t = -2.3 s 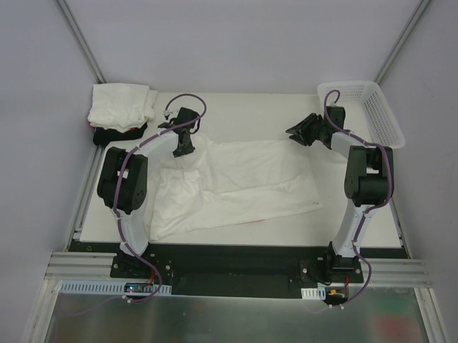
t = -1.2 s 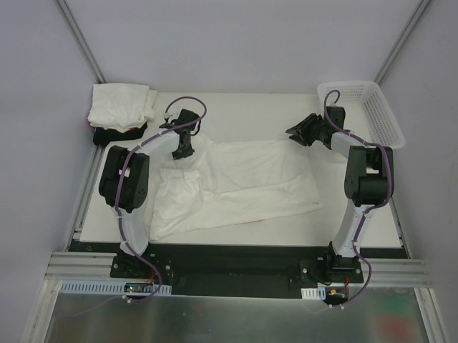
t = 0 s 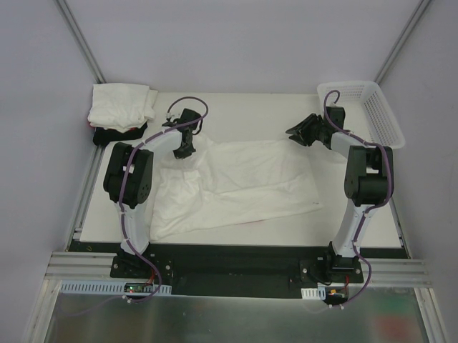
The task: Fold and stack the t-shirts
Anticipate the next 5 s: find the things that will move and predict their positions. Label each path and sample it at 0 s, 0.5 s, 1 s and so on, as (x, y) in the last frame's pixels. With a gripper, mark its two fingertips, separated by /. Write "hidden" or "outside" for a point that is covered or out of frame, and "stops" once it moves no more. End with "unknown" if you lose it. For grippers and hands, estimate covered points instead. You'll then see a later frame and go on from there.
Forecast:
robot's left gripper: (182, 157)/(183, 157) (183, 147)/(183, 147) (182, 142)/(182, 141) (182, 142)/(182, 142) (183, 148)/(184, 148) (182, 148)/(185, 148) (184, 145)/(186, 144) (184, 144)/(186, 143) (185, 144)/(186, 144) (185, 144)/(185, 144) (185, 137)/(186, 137)
robot's right gripper: (288, 132)/(290, 136) (287, 132)/(290, 136) (288, 132)/(291, 136) (290, 132)/(293, 136) (295, 132)/(298, 136) (295, 132)/(298, 136) (295, 131)/(297, 136) (295, 132)/(297, 136) (295, 131)/(297, 135) (295, 130)/(298, 135) (298, 132)/(302, 138)

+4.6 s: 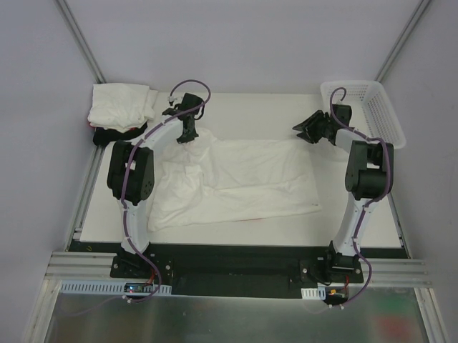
white plastic basket: (362, 116) (363, 118) (360, 126) (361, 121) stops
robot's left gripper: (185, 141)/(186, 141) (185, 136)/(185, 136) (184, 133)/(184, 133) (183, 131)/(184, 131) (180, 131)/(180, 131) (179, 133)/(179, 133) (180, 134)/(180, 134) (178, 134)/(179, 133) (169, 133)/(169, 133) (158, 124)/(159, 123) (146, 123)/(147, 122)
robot's right gripper: (295, 128)/(299, 134) (298, 135)/(302, 141) (301, 145)/(305, 151) (300, 141)/(304, 147) (298, 127)/(303, 132) (294, 131)/(302, 136) (293, 149)/(300, 154) (298, 136)/(305, 142) (296, 124)/(302, 130) (303, 121)/(310, 127) (307, 121)/(313, 128)

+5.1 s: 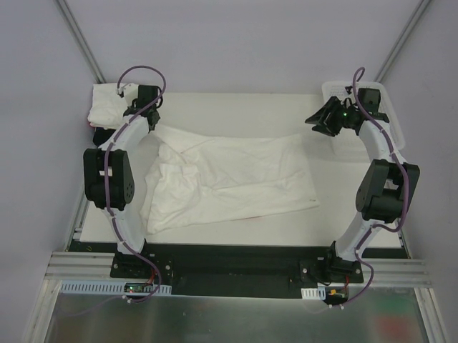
robot's left gripper: (144, 123)/(144, 123) (134, 121)/(134, 121) (136, 122)/(136, 122) (140, 122)/(141, 121) stops
robot's right gripper: (307, 122)/(313, 128) (296, 127)/(302, 134) (282, 132)/(287, 138) (283, 125)/(288, 130) (284, 126)/(288, 130) (283, 126)/(287, 130) (277, 126)/(278, 129) (279, 128)/(280, 129) (289, 125)/(289, 125) stops

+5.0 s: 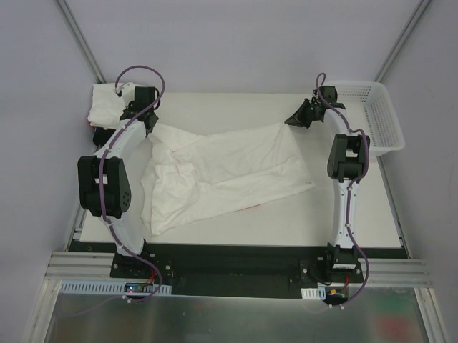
white t-shirt: (218, 174) (216, 169) (215, 164) (215, 158) stops
robot's left gripper: (143, 122)/(143, 122) (142, 96)/(142, 96) (148, 87)/(149, 87) (149, 80)/(149, 80) (149, 80)/(150, 80) (151, 89)/(152, 89) (149, 86)/(149, 86) (149, 88)/(149, 88) stops
robot's right gripper: (287, 123)/(287, 123) (287, 124)/(287, 124) (286, 118)/(286, 118) (287, 118)/(287, 118) (288, 117)/(288, 117) (288, 114)/(288, 114) (288, 113)/(288, 113) (287, 115)/(288, 115) (288, 109)/(291, 113) (291, 118)/(293, 119) (288, 117)/(290, 119)

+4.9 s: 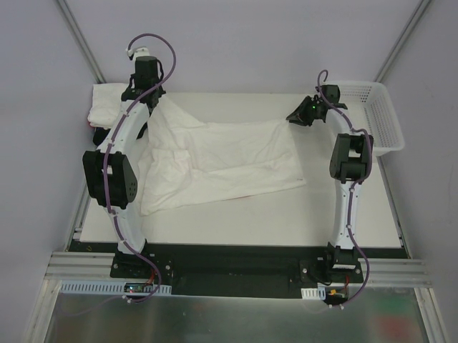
white t-shirt: (215, 158) (215, 158) (215, 158) (215, 158) (215, 159) (215, 159) (216, 159) (216, 162) (217, 164) (217, 167) (217, 171)
robot's left gripper: (152, 89)/(153, 89) (152, 89)/(152, 89) (153, 90)/(154, 90) (154, 90)/(154, 90) (154, 94)/(154, 93) (153, 92)/(153, 92) (156, 96)/(156, 96) (158, 108)/(158, 108) (162, 116)/(162, 116) (168, 127)/(168, 127) (167, 134)/(167, 133)
robot's right gripper: (288, 119)/(290, 121) (287, 112)/(290, 114) (287, 116)/(290, 119) (283, 121)/(283, 121) (283, 123)/(283, 123) (287, 126)/(287, 126) (288, 123)/(288, 123) (290, 122)/(290, 122) (292, 125)/(292, 125) (293, 130)/(293, 130) (294, 134)/(294, 134)

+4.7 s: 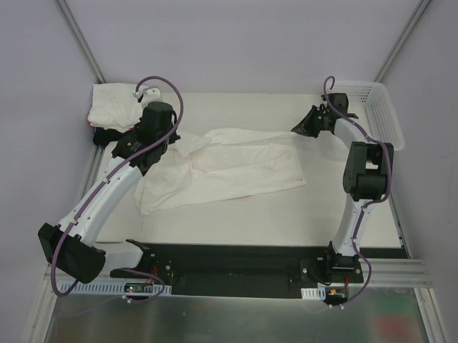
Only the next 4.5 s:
robot's left gripper: (169, 129)/(169, 129) (166, 139)/(166, 139) (168, 157)/(168, 157) (158, 163)/(158, 163) (158, 168)/(158, 168) (157, 169)/(158, 169) (157, 180)/(157, 180) (154, 179)/(154, 179) (155, 175)/(155, 175) (148, 177)/(163, 172)
robot's right gripper: (293, 131)/(293, 131) (294, 138)/(294, 138) (295, 143)/(295, 143) (293, 152)/(293, 152) (294, 156)/(294, 156) (293, 158)/(294, 158) (292, 160)/(295, 162) (302, 129)/(307, 132) (233, 170)/(238, 171) (227, 167)/(232, 168)

